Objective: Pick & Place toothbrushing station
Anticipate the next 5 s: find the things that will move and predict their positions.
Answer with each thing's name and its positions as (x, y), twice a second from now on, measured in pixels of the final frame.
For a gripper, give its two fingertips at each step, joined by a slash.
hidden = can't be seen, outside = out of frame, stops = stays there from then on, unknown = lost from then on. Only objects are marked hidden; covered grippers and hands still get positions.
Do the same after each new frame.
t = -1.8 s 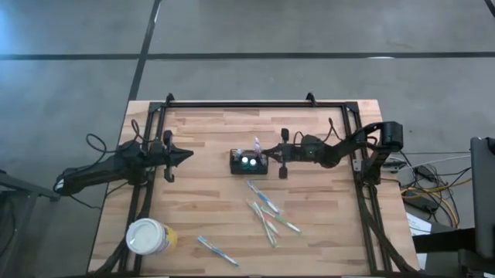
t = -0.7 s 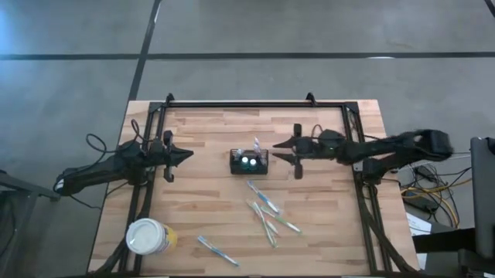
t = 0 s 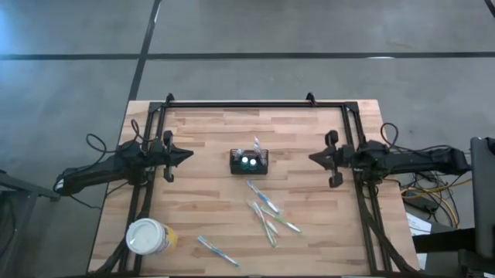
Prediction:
robot's right gripper: (309, 156)/(309, 156) (312, 158)/(312, 158) (310, 160)/(310, 160) (303, 167)/(303, 167) (276, 180)/(276, 180) (259, 189)/(259, 189) (264, 193)/(268, 186) (262, 194)/(266, 186) (263, 197)/(267, 189) (265, 199)/(269, 191) (269, 199)/(272, 193)

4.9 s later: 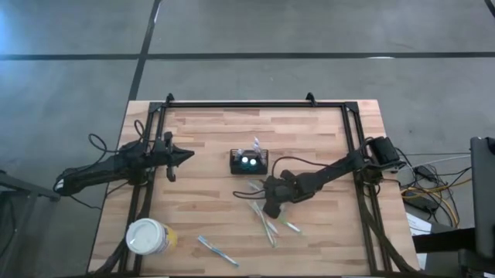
blue wrapped toothbrush: (266, 196) (261, 188) (256, 180) (252, 170) (252, 161) (252, 157) (252, 154) (252, 154) (241, 153) (213, 152) (185, 151)
robot's left gripper: (194, 153)/(194, 154) (194, 153)/(194, 154) (193, 153)/(193, 154) (195, 148)/(194, 153) (206, 137)/(205, 150) (230, 139)/(228, 152) (244, 140)/(241, 153) (248, 144)/(245, 156) (247, 149)/(246, 151) (228, 147)/(227, 148) (187, 146)/(187, 148)
robot's right gripper: (269, 200)/(272, 193) (270, 196)/(270, 196) (260, 184)/(260, 183) (249, 170)/(249, 169) (247, 162)/(247, 161) (246, 153)/(246, 153) (246, 154)/(246, 153) (246, 154)/(246, 153) (246, 154)/(246, 153) (255, 157)/(256, 148) (293, 156)/(293, 156)

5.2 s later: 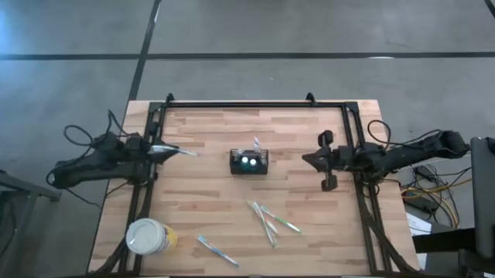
blue wrapped toothbrush: (174, 151) (180, 154) (185, 158) (187, 159) (180, 149) (201, 150) (224, 155) (233, 159) (237, 161) stops
robot's left gripper: (181, 148)/(181, 149) (185, 152)/(185, 153) (189, 155)/(189, 156) (190, 157)/(190, 158) (184, 147)/(184, 148) (212, 145)/(212, 146) (231, 150)/(231, 152) (238, 155)/(238, 156) (242, 158)/(242, 159) (244, 161)/(244, 162) (243, 159)/(244, 165)
robot's right gripper: (302, 157)/(302, 157) (312, 158)/(312, 158) (308, 161)/(308, 161) stops

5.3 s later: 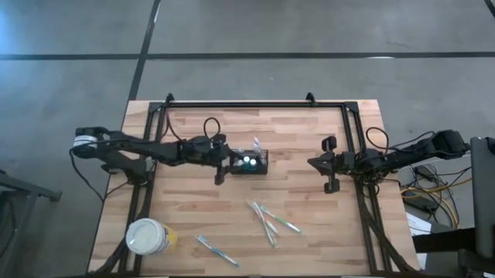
robot's left gripper: (243, 155)/(243, 167) (229, 152)/(228, 165) (197, 150)/(196, 157) (190, 159)/(190, 159) (193, 159)/(193, 160) stops
robot's right gripper: (308, 161)/(308, 161) (307, 161)/(307, 161) (307, 161)/(307, 161) (307, 161)/(307, 161) (306, 162)/(306, 162) (306, 162)/(306, 162) (306, 162)/(306, 162) (291, 163)/(291, 163) (290, 181)/(290, 180) (285, 222)/(285, 217) (281, 227)/(282, 214)

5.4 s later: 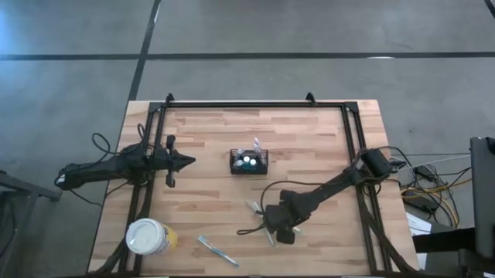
pale green wrapped toothbrush: (265, 225) hidden hidden hidden (264, 188) (254, 176) (246, 164) (245, 160) (246, 160) (248, 162) (252, 162)
orange wrapped toothbrush: (263, 218) (255, 225) stops
green wrapped toothbrush: (281, 221) (259, 236) (255, 239) stops
robot's left gripper: (195, 160)/(195, 160) (195, 160)/(195, 161) (195, 160)/(195, 160) (194, 158)/(194, 162) (195, 153)/(193, 165) (213, 152)/(210, 165) (239, 155)/(236, 168) (249, 153)/(246, 166) (247, 160)/(247, 161) (247, 162)/(246, 163) (257, 162)/(257, 163)
robot's right gripper: (282, 225)/(283, 216) (285, 217)/(286, 217) (285, 202)/(285, 201) (277, 199)/(277, 198) (265, 193)/(265, 193) (249, 178)/(249, 177) (246, 167)/(246, 167) (247, 162)/(247, 162) (247, 163)/(247, 162) (253, 169)/(254, 160) (280, 169)/(281, 164)

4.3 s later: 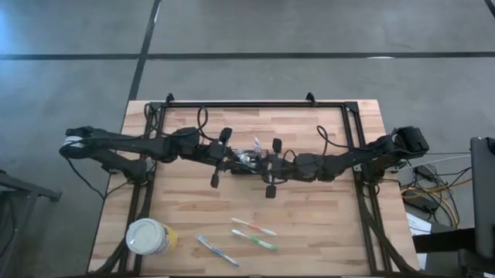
pale green wrapped toothbrush: (247, 161) (249, 164) (257, 161) (261, 160) (262, 160) (263, 161) stops
robot's left gripper: (247, 161)/(247, 162) (249, 162)/(249, 163) (264, 154)/(264, 155) (268, 156)/(268, 157) (268, 156)/(269, 159) (267, 152)/(268, 165) (261, 142)/(262, 157) (204, 144)/(203, 148) (191, 158)/(191, 158) (194, 161)/(194, 161) (195, 161)/(195, 162)
robot's right gripper: (248, 165)/(248, 161) (268, 166)/(271, 156) (287, 169)/(287, 168) (288, 169)/(288, 168) (288, 169)/(288, 169) (287, 169)/(287, 169) (287, 170)/(287, 169) (287, 170)/(287, 170) (287, 173)/(287, 173) (286, 176)/(286, 176) (297, 175)/(297, 175)

